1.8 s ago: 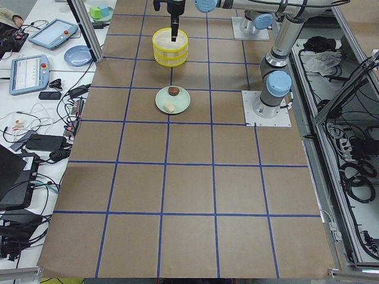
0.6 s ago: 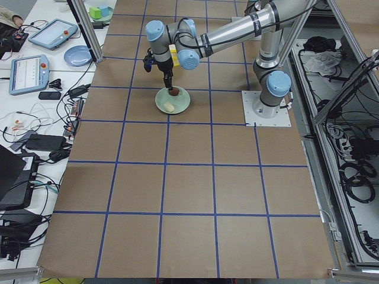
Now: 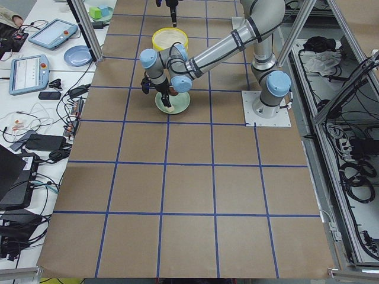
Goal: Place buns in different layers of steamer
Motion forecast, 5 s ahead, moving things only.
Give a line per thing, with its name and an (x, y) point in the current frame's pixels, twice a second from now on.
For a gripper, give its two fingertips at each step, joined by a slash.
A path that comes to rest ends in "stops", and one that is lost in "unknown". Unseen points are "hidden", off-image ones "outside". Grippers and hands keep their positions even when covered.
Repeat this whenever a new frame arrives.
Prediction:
yellow upper steamer layer: (171, 43) (172, 42) (174, 41) (171, 33) hidden hidden hidden hidden (179, 2) hidden hidden
white bun: (169, 107) (169, 107) (169, 107) (170, 108) (172, 89) (174, 68) (176, 47) (176, 47) (175, 50) stops
left gripper: (168, 108)/(169, 104) (167, 109)/(168, 104) (166, 111)/(168, 105) (167, 108)/(168, 105) (169, 89)/(170, 85) (172, 68)/(173, 65) (174, 47)/(175, 44) (176, 46)/(176, 43) (176, 51)/(176, 47) (170, 58)/(171, 55) (164, 66)/(165, 62)

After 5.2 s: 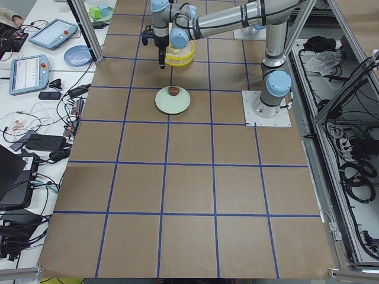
brown bun: (174, 91) (174, 91) (174, 92) (174, 90) (173, 81) (172, 72) (173, 57) (177, 46) (180, 40) stops
left gripper: (162, 69)/(163, 64) (165, 79)/(166, 74) (167, 89)/(168, 84) (169, 94)/(170, 90) (169, 84)/(170, 80) (168, 74)/(169, 69) (169, 58)/(170, 54) (174, 48)/(175, 44) (178, 43)/(179, 39) (180, 45)/(181, 40) (175, 43)/(176, 39)
right gripper: outside outside outside (176, 31)/(176, 28) (176, 30)/(176, 27) (176, 29)/(176, 26) (175, 22)/(175, 18) outside outside outside outside

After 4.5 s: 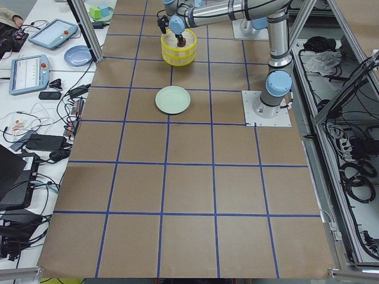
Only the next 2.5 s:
left gripper: (181, 45)/(181, 40) (175, 43)/(176, 39) (170, 42)/(171, 37) (166, 41)/(168, 36) stops

